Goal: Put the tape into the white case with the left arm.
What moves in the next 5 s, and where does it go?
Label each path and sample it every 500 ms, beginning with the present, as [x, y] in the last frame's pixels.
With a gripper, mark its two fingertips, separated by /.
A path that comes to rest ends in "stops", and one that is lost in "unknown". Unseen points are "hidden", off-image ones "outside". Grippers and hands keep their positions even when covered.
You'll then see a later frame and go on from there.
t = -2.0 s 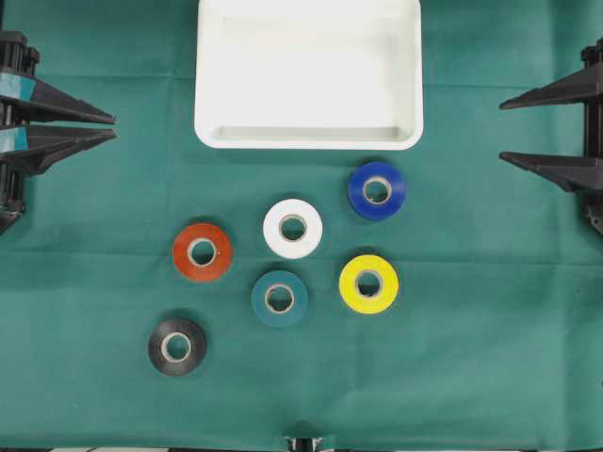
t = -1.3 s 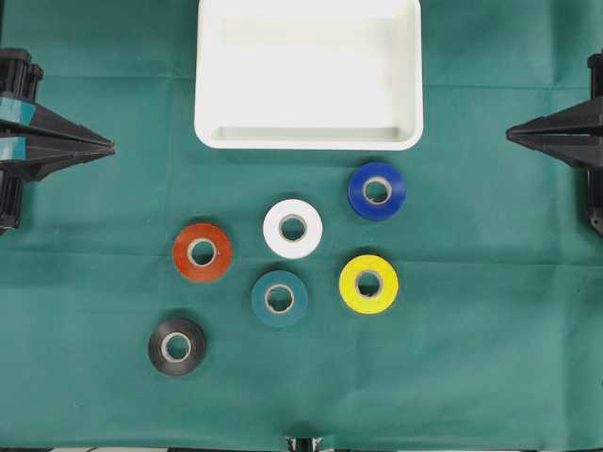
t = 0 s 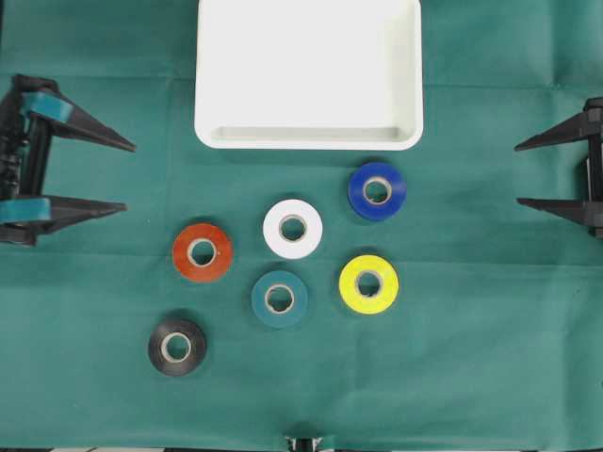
robot's left gripper: [132, 141]/[118, 214] [157, 155]/[144, 227] [191, 175]/[178, 243] [216, 207]/[199, 273] [242, 225]/[225, 289] [265, 234]/[249, 296] [287, 243]/[265, 300] [311, 255]/[288, 309] [309, 268]/[281, 318] [307, 258]/[280, 307] [303, 267]/[285, 297]

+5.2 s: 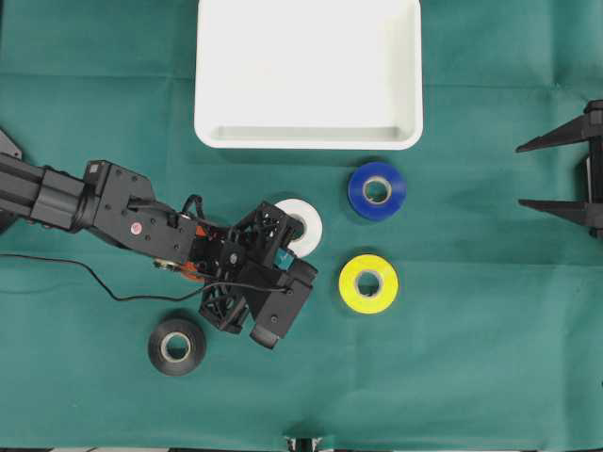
teal tape roll: hidden hidden hidden [285, 265] [276, 210] [264, 136] [253, 70] [247, 59] [243, 52] hidden hidden
robot's left gripper: [297, 279]/[290, 291] [296, 279]/[289, 291] [292, 284]/[285, 296] [296, 258]/[289, 271] [292, 182]/[288, 197] [272, 93]/[271, 108] [255, 36]/[255, 50] [245, 20]/[247, 34] [241, 7]/[246, 47] [239, 0]/[246, 56] [259, 42]/[262, 99]

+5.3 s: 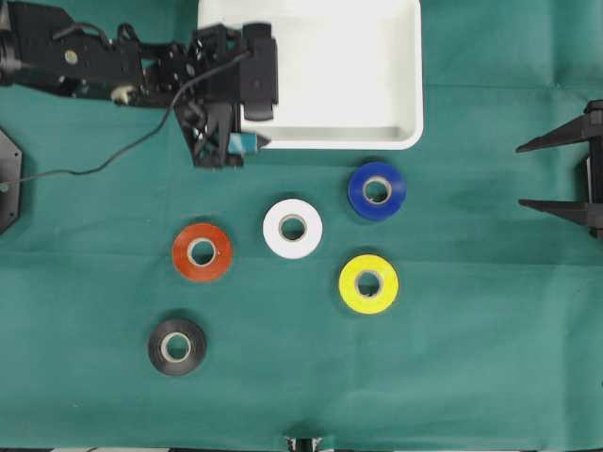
robot's left gripper: [271, 89]/[271, 146] [277, 141]/[270, 198] [257, 177]/[245, 233] [229, 175]/[216, 232] [225, 171]/[212, 230] [234, 172]/[221, 232] [291, 183]/[278, 243] [328, 189]/[321, 249] [362, 192]/[357, 250] [372, 182]/[369, 237] [382, 183]/[381, 237]

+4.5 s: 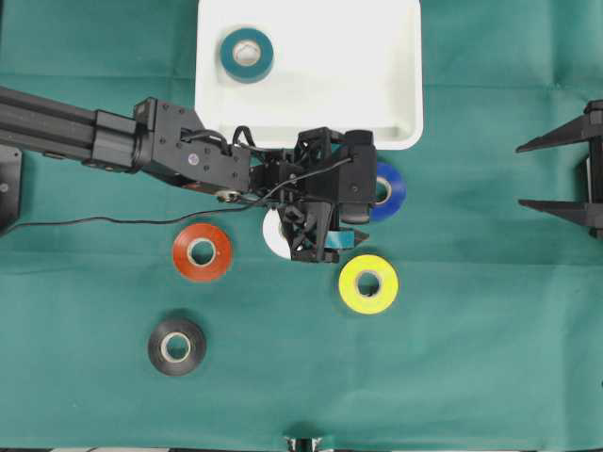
blue tape roll: [377, 191] [377, 191] [376, 191] [374, 190] [376, 201] [378, 209] [376, 165] [371, 106] [368, 91] [362, 101] [363, 103]
robot's left gripper: [372, 182]/[369, 237] [382, 183]/[381, 237] [383, 190]/[382, 233] [380, 203]/[379, 218] [383, 228]/[381, 245] [382, 230]/[380, 247] [384, 172]/[382, 189] [376, 113]/[376, 130] [374, 100]/[375, 116] [373, 106]/[373, 123] [372, 89]/[375, 141]

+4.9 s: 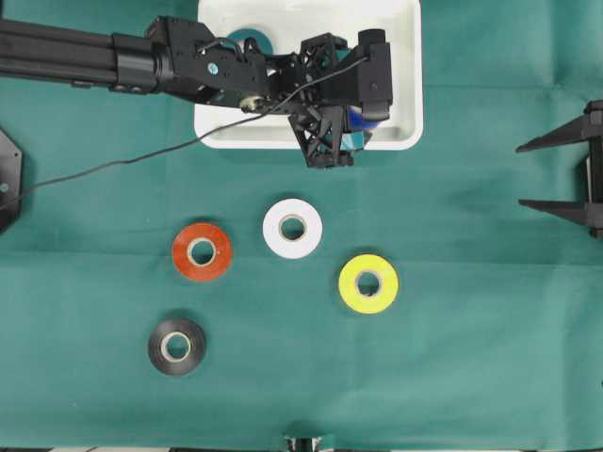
robot's left gripper: [372, 88]/[375, 141] [373, 83]/[375, 139] [317, 96]/[318, 154] [256, 93]/[257, 155] [213, 128]/[207, 192] [214, 129]/[208, 193] [206, 153]/[196, 214] [193, 183]/[178, 240] [216, 194]/[201, 248] [220, 201]/[205, 252] [223, 204]/[208, 253]

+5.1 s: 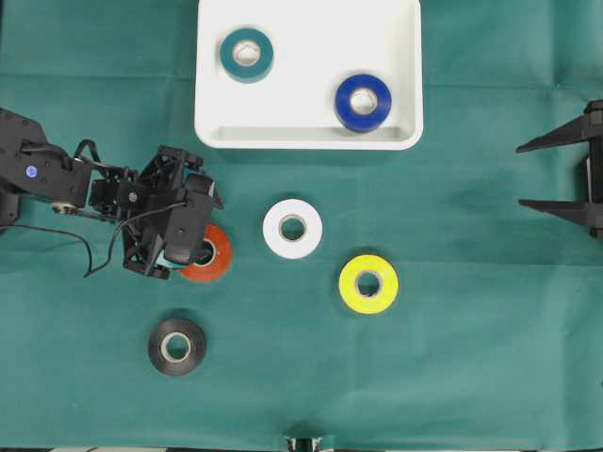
red tape roll: [202, 252] [205, 247] [204, 247] [208, 233] [230, 194] [250, 137] [252, 116] [250, 107] [254, 107] stops
robot's left gripper: [222, 206]/[209, 251] [218, 221]/[213, 236] [217, 222]/[212, 237] [214, 218]/[209, 234] [243, 160]/[241, 177] [260, 101]/[261, 117] [255, 77]/[255, 94] [253, 75]/[253, 92] [253, 55]/[254, 112] [253, 55]/[254, 112] [247, 72]/[246, 130]

